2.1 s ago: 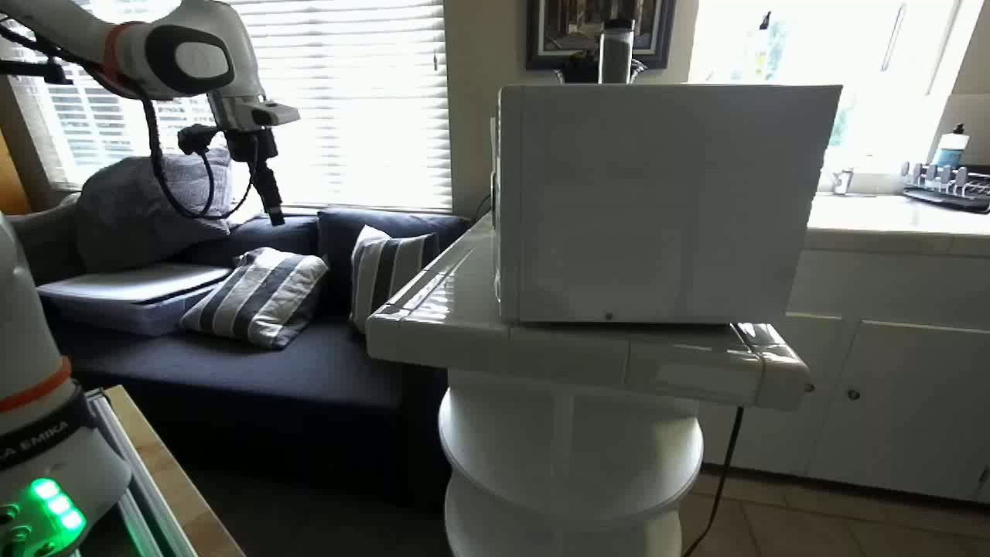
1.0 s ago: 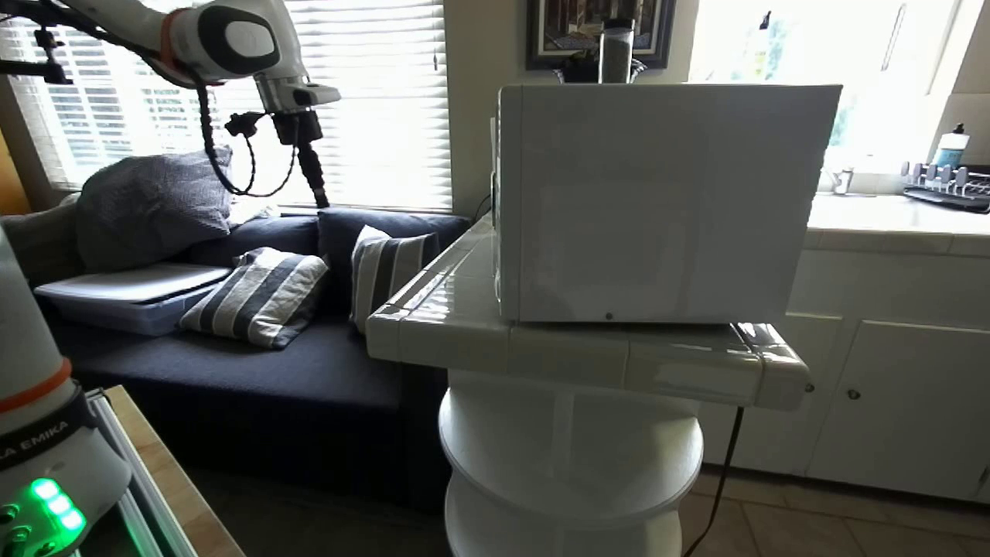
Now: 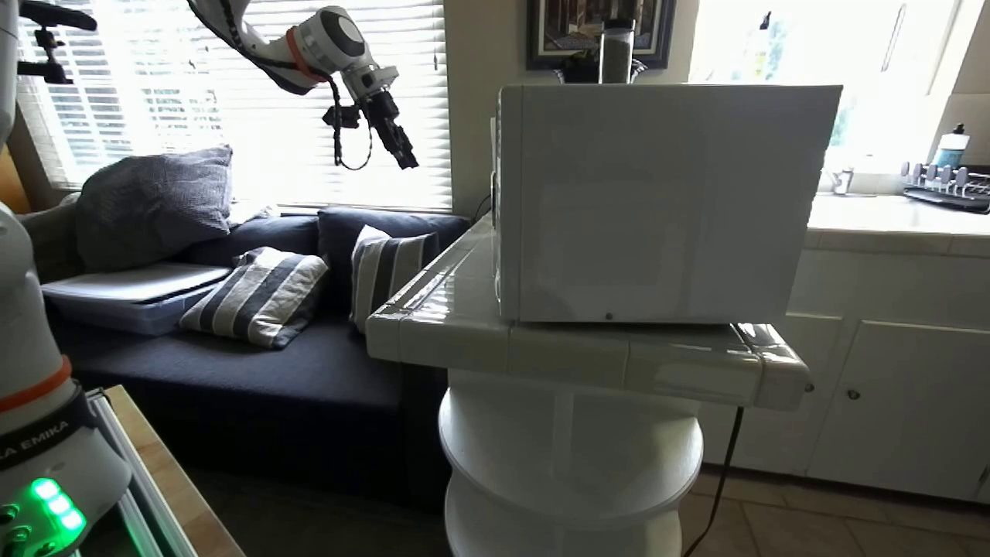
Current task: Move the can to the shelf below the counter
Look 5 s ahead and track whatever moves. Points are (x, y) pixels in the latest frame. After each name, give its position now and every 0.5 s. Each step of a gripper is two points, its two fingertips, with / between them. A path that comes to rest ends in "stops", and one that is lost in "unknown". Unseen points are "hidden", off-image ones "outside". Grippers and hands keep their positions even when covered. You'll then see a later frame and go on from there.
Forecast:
gripper: (408, 168)/(416, 167) (422, 166)/(433, 165) (423, 164)/(433, 164) (442, 170)/(453, 170) (467, 178)/(475, 175) (478, 180)/(484, 176) (488, 183)/(492, 178) (493, 186)/(497, 182) (498, 187)/(502, 182) (504, 187)/(506, 184) (492, 186)/(496, 183)

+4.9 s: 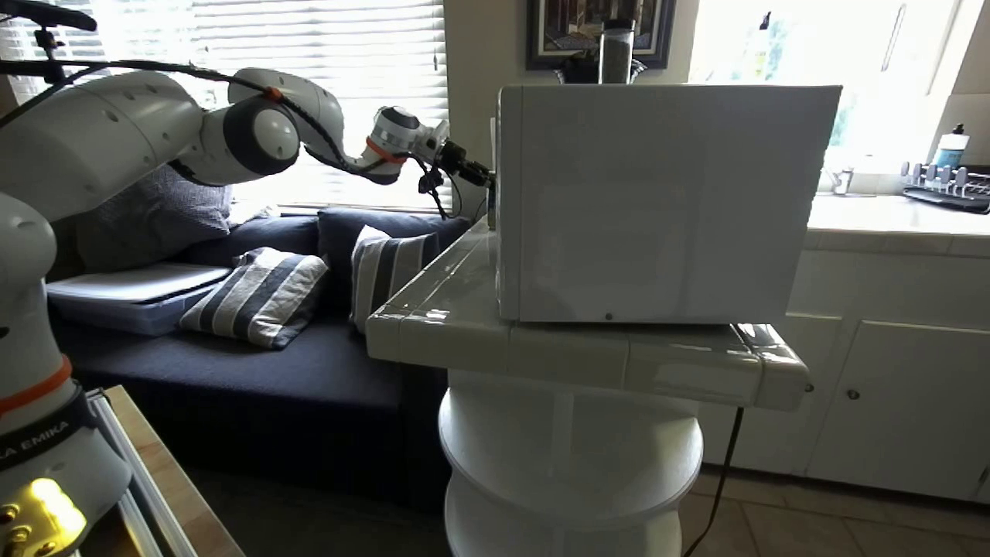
blue can with yellow top: (497, 201) (468, 191) (439, 181) (402, 200) (369, 237) (349, 287) (345, 292) (346, 299) (353, 331) (370, 379) (409, 383)
gripper: (499, 186)/(502, 183) (470, 174)/(477, 172) (438, 166)/(446, 164) (401, 184)/(410, 181) (367, 221)/(379, 219) (344, 275)/(361, 276) (344, 275)/(361, 276) (344, 276)/(360, 277) (347, 318)/(365, 314) (358, 366)/(380, 357) (402, 362)/(421, 352)

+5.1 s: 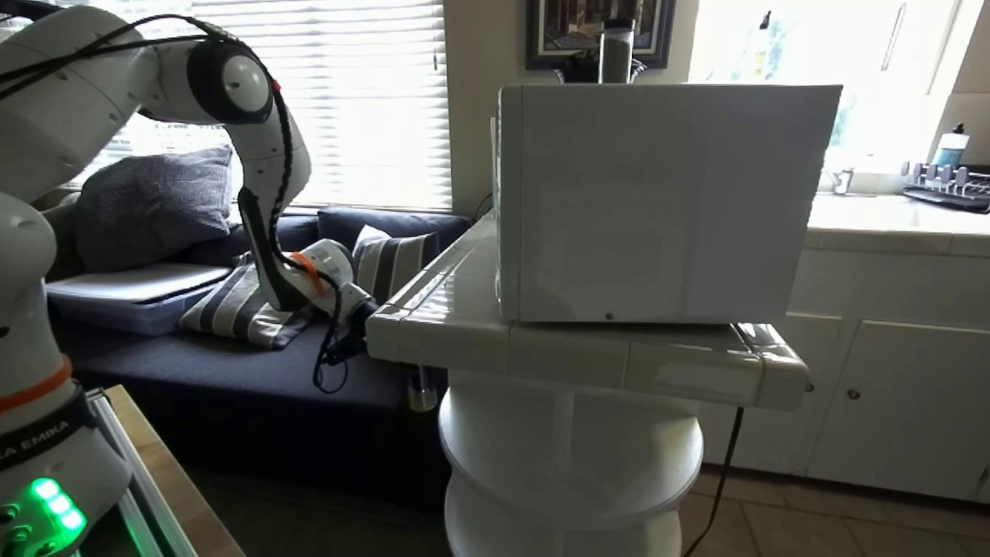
blue can with yellow top: (421, 381) (440, 378) (451, 381) (459, 379) (459, 380) (457, 385) stops
gripper: (411, 361)/(429, 350) (433, 356)/(446, 346) (444, 362)/(456, 351) (452, 360)/(462, 349) (453, 361)/(464, 350) (450, 365)/(462, 353) (442, 372)/(461, 356) (439, 373)/(460, 356) (430, 366)/(445, 349) (395, 373)/(405, 354) (356, 381)/(364, 358)

